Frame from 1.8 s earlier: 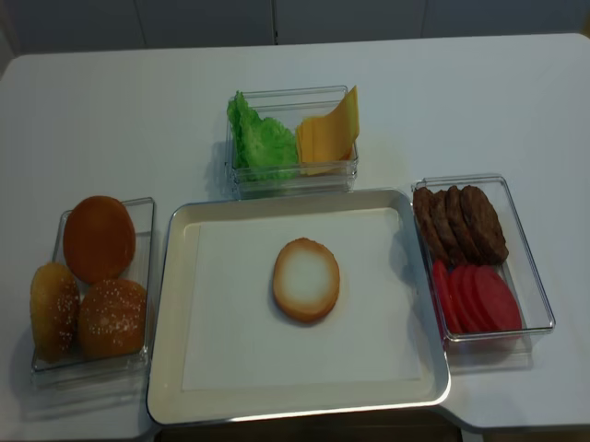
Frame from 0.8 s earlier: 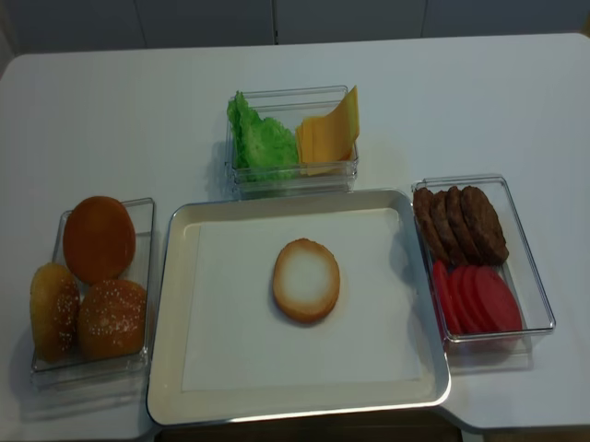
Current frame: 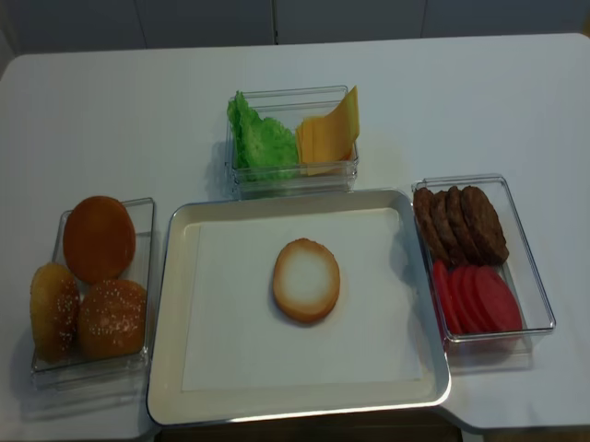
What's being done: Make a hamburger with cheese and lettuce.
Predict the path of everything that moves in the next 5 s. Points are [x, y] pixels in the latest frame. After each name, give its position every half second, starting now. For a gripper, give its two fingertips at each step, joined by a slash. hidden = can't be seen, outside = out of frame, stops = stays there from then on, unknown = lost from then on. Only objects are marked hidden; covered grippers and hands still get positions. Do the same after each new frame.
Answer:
black robot gripper: outside outside outside [450, 164]/[502, 168] [322, 109]/[367, 108] [274, 68]/[316, 71] [237, 48]/[270, 49] [226, 63]/[253, 62] [229, 68]/[251, 69] [232, 80]/[249, 83] [232, 94]/[248, 99]

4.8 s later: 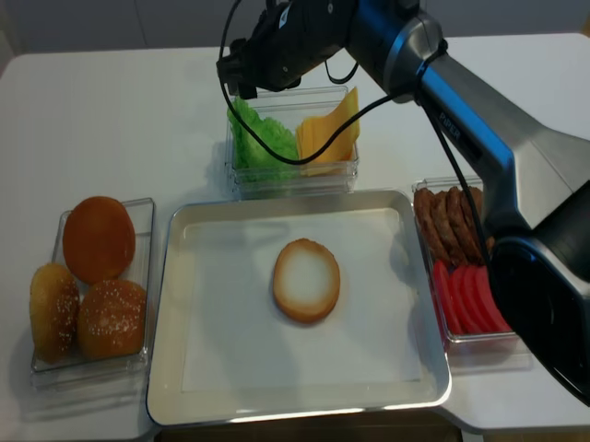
black robot gripper: [232, 94]/[248, 99] [232, 95]/[248, 99] [232, 97]/[247, 101] [233, 110]/[248, 115] [235, 114]/[250, 119] [237, 116]/[252, 121] [240, 120]/[254, 123] [245, 116]/[258, 119] [246, 107]/[259, 110] [248, 107]/[261, 110] [242, 105]/[256, 108]

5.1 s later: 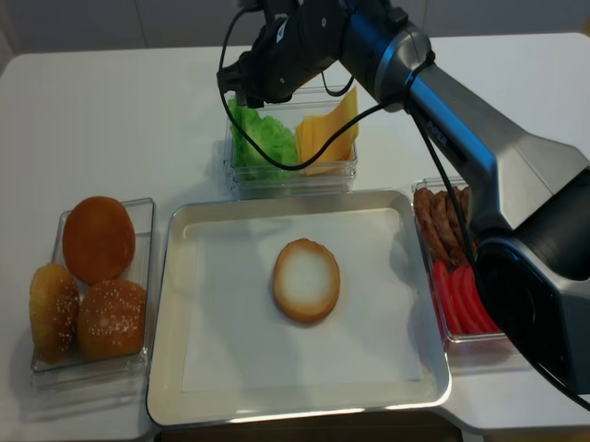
green lettuce leaf: [248, 135] [248, 135] [248, 135] [248, 135] [248, 135] [249, 135] [254, 128] [257, 121] [261, 113] [276, 100] [291, 106]
black robot gripper: [241, 105]/[254, 108] [237, 108]/[251, 111] [237, 113]/[251, 116] [240, 118]/[253, 121] [246, 118]/[255, 120] [247, 120]/[254, 121] [254, 108]/[258, 109] [255, 98]/[260, 99] [257, 87]/[261, 88] [270, 66]/[275, 67] [285, 70]/[290, 71]

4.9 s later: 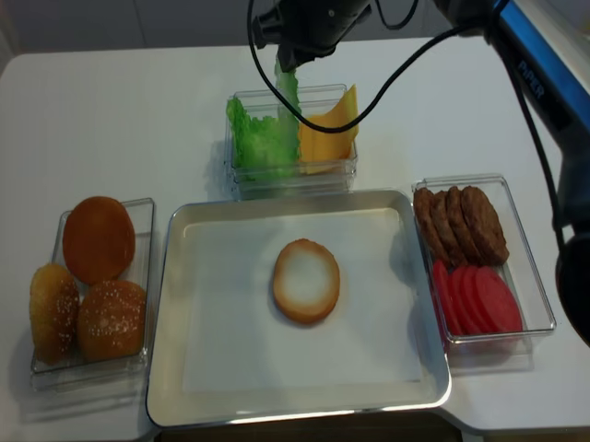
green lettuce leaf: [289, 107] [305, 101] [326, 107] [351, 123] [362, 199] [352, 217] [342, 220] [338, 226] [334, 228] stops
black robot gripper: [283, 71]/[288, 72] [297, 68]/[302, 69] [319, 74]/[323, 75] [346, 87]/[351, 88] [353, 167]/[358, 168] [343, 188]/[348, 189] [333, 191]/[337, 192] [330, 198]/[334, 199] [324, 201]/[329, 202] [322, 202]/[326, 203] [320, 204]/[325, 205]

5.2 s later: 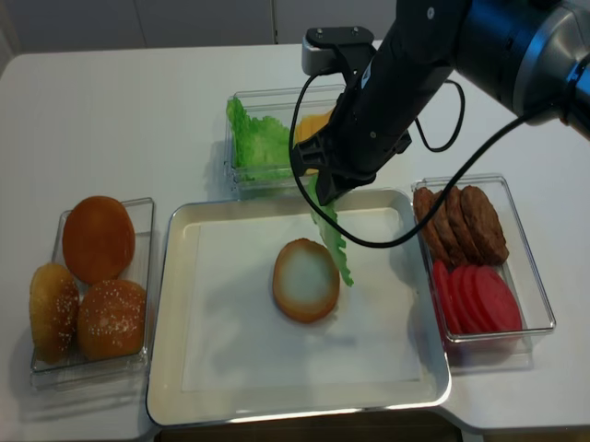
green lettuce leaf: [330, 230] [331, 230] [332, 229] [340, 215] [348, 201] [346, 201] [338, 211] [331, 221] [355, 208] [351, 206] [349, 207]
black robot gripper: [320, 204]/[324, 205] [324, 204]/[328, 205] [330, 202]/[335, 203] [335, 188]/[339, 189] [339, 175]/[344, 176] [340, 175]/[345, 176] [339, 185]/[343, 186] [338, 194]/[342, 195] [347, 184]/[351, 185] [343, 181]/[348, 182] [342, 183]/[346, 184]

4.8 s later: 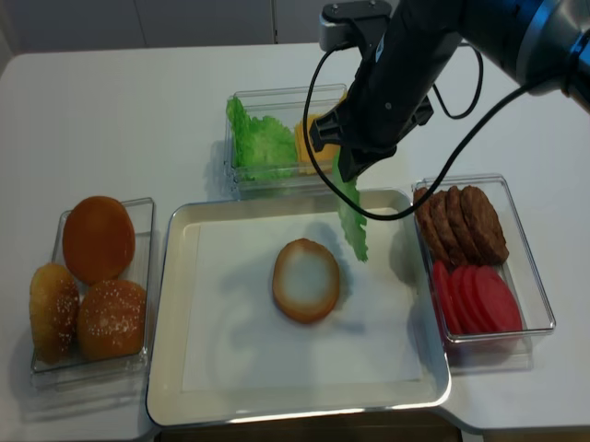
green lettuce leaf: [349, 205] [347, 211] [342, 219] [334, 227] [327, 235] [320, 242] [306, 266] stops
black robot gripper: [342, 181]/[347, 182] [341, 186]/[346, 187] [336, 192]/[341, 192] [326, 202]/[330, 203] [314, 212]/[319, 213] [306, 219]/[311, 220] [301, 222]/[319, 217] [307, 211]/[342, 198] [363, 158]/[404, 135] [446, 149]/[483, 159] [568, 239]/[588, 249]

